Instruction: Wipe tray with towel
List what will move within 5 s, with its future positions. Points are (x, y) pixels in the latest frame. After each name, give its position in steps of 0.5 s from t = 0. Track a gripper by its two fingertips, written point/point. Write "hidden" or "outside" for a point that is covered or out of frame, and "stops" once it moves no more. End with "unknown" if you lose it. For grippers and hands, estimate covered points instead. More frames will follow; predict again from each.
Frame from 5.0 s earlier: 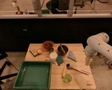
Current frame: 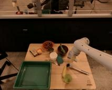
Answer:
robot's right gripper: (71, 62)/(71, 52) (71, 62)/(70, 52) (71, 59)/(70, 54) (70, 60)/(69, 52) (70, 60)/(69, 51) (71, 60)/(70, 51) (71, 60)/(71, 51) (71, 59)/(71, 53) (72, 57)/(71, 54) (72, 56)/(72, 55) (72, 55)/(72, 54)

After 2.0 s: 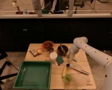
gray-blue towel: (72, 56) (72, 56) (72, 56) (72, 56) (73, 56) (73, 56) (73, 56) (71, 57) (69, 58) (67, 59) (64, 60)
robot's right gripper: (70, 60)/(69, 51) (71, 60)/(70, 51) (71, 60)/(71, 51) (71, 59)/(71, 53) (72, 57)/(71, 54) (72, 56)/(72, 55) (72, 55)/(72, 54) (73, 55)/(73, 54) (73, 55)/(73, 54) (74, 55)/(73, 55) (73, 56)/(72, 55)

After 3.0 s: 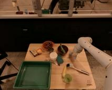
gray-blue towel: (73, 56) (71, 57) (69, 58) (67, 59) (64, 60) (62, 61) (60, 62) (58, 63) (56, 64) (54, 65) (52, 66)
robot's right gripper: (72, 55)/(72, 54) (73, 55)/(73, 54) (73, 55)/(73, 54) (74, 55)/(73, 55) (73, 56)/(72, 55) (71, 58)/(70, 57) (68, 60)/(68, 59) (64, 62)/(64, 62) (60, 64)/(60, 63) (56, 65)/(56, 64) (52, 66)/(51, 66)

